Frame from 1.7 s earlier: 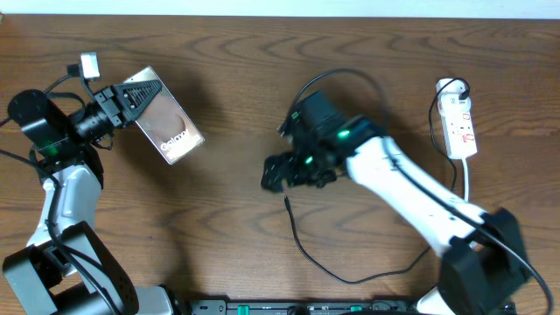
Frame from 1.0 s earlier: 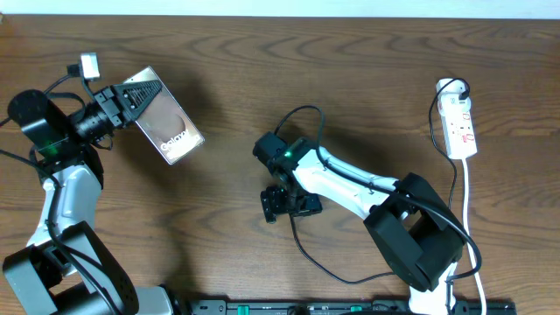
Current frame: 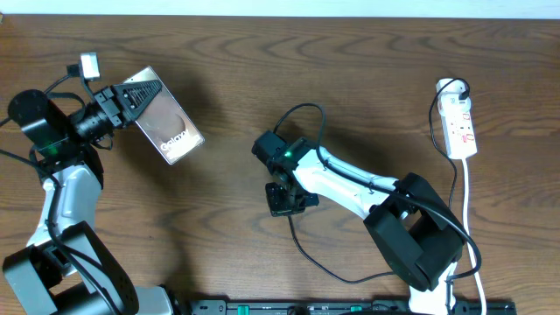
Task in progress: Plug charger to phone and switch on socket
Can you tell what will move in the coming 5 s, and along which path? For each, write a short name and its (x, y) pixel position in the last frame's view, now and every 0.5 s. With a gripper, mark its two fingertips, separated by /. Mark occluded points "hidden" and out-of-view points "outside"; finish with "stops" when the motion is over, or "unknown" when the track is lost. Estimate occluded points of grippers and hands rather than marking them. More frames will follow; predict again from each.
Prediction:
Galaxy smartphone: (163, 115) (163, 115) (164, 114) (168, 113) (171, 113) stops
black charger cable: (411, 266) (386, 247) (376, 230) (372, 224) (368, 220) (365, 216) stops
robot's left gripper: (159, 85)/(159, 85) (159, 85)/(159, 85) (158, 84)/(158, 83) (168, 84)/(168, 83) (168, 83)/(168, 83) (167, 82)/(167, 81) (167, 81)/(167, 81) (167, 81)/(167, 80) (168, 81)/(168, 81) (172, 81)/(172, 80) (166, 82)/(166, 81)
robot's right gripper: (284, 212)/(284, 212) (242, 203)/(242, 203) (221, 183)/(221, 183) (215, 175)/(215, 175) (213, 171)/(213, 171) (207, 172)/(207, 172) (206, 169)/(206, 169) stops

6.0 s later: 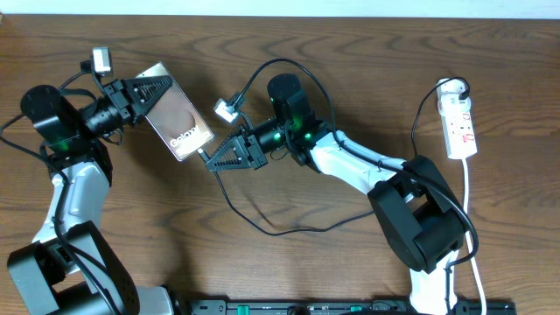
Galaxy smartphone: (172, 111) (176, 111) (177, 111) (177, 112) (177, 111) (178, 111) (176, 113) (169, 116) (161, 117) (158, 119) (177, 140)
robot's left gripper: (171, 82)/(171, 81) (175, 81)/(175, 81) (177, 82)/(177, 81) (177, 83)/(177, 83) (177, 82)/(177, 82) (180, 82)/(180, 82) (178, 83)/(178, 83) (168, 87)/(168, 86) (155, 87)/(155, 87) (155, 88)/(155, 88) (170, 115)/(170, 114)
robot's right gripper: (209, 166)/(209, 166) (209, 167)/(209, 167) (209, 167)/(209, 167) (209, 166)/(209, 166) (208, 164)/(208, 164) (208, 164)/(208, 164) (207, 162)/(207, 161) (208, 158)/(208, 145) (223, 142)/(229, 139) (250, 144)/(278, 145) (261, 122)/(295, 117)

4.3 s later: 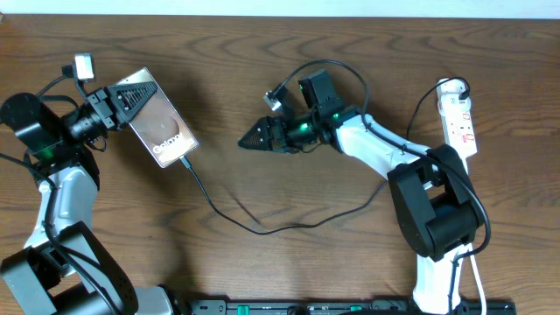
Galaxy smartphone: (157, 117) (169, 131) (190, 154) (200, 166) (199, 169) (198, 172) (196, 174) (194, 175) (192, 175) stops
black charger cable: (358, 209) (362, 216) (369, 232) (371, 239) stops
robot's left gripper: (154, 87)/(154, 87) (164, 106)/(164, 105) (194, 133)/(195, 132) (198, 148)/(198, 147) (196, 152)/(196, 151) (195, 153)/(198, 148) (194, 155)/(199, 143) (192, 156)/(201, 138) (188, 158)/(198, 137) (185, 160)/(196, 135) (182, 162)/(194, 136)
robot's right gripper: (242, 145)/(262, 148) (260, 122)/(294, 118) stops

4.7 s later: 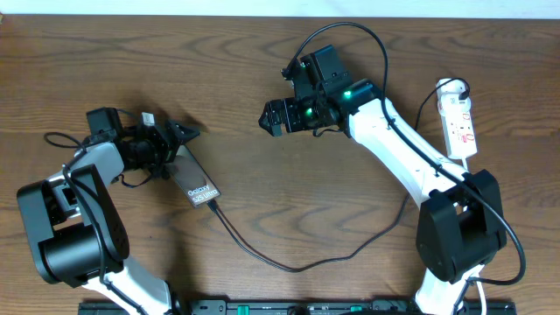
robot's right gripper: (261, 123)/(295, 117) (261, 123)/(295, 117) (249, 133)/(282, 124) (217, 170)/(244, 150) (211, 180)/(234, 156) (206, 188)/(226, 161) (204, 188)/(225, 159) (192, 208)/(209, 179) (184, 224)/(196, 193) (184, 227)/(197, 198) (176, 241)/(187, 209)

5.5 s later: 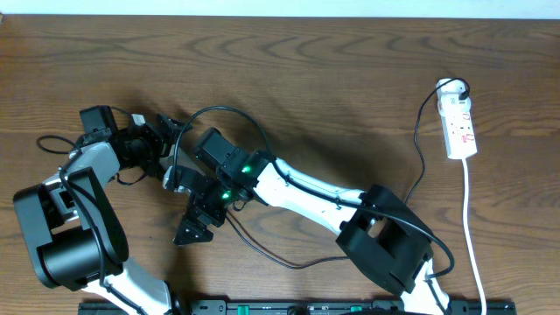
Galaxy smartphone: (185, 171) (185, 171) (185, 171) (185, 171) (187, 171) (190, 171) (191, 171) (193, 171) (195, 172) (198, 172) (201, 172)
robot's left gripper: (179, 161)/(190, 130) (179, 161)/(190, 130) (179, 161)/(190, 129) (179, 161)/(190, 130) (179, 162)/(190, 130) (181, 167)/(192, 134) (181, 167)/(192, 135) (181, 168)/(192, 135) (180, 168)/(191, 135) (179, 172)/(191, 138) (178, 178)/(190, 143)
robot's right gripper: (177, 241)/(189, 210) (178, 237)/(192, 206) (178, 236)/(192, 205) (177, 235)/(192, 205) (178, 235)/(193, 204) (178, 235)/(193, 204) (178, 235)/(193, 204) (180, 227)/(195, 198) (191, 197)/(209, 171) (202, 180)/(221, 156) (204, 178)/(224, 155)

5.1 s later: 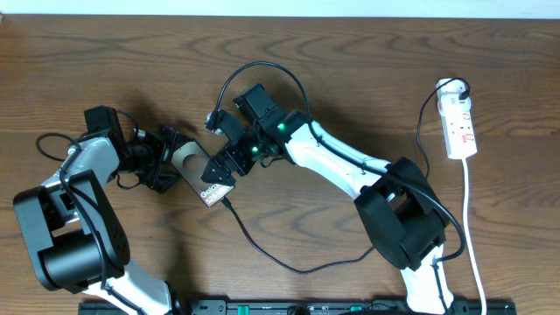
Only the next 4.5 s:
robot's left gripper: (178, 180)/(190, 144) (171, 185)/(186, 150) (153, 174)/(173, 141) (162, 147)/(182, 120) (183, 136)/(209, 119) stops
robot's right gripper: (204, 178)/(224, 154) (208, 172)/(230, 150) (214, 165)/(238, 145) (246, 127)/(276, 115) (333, 55)/(371, 53) (445, 47)/(481, 62) (523, 80)/(558, 106) (484, 105)/(516, 124) (461, 103)/(490, 118) (447, 108)/(473, 118)

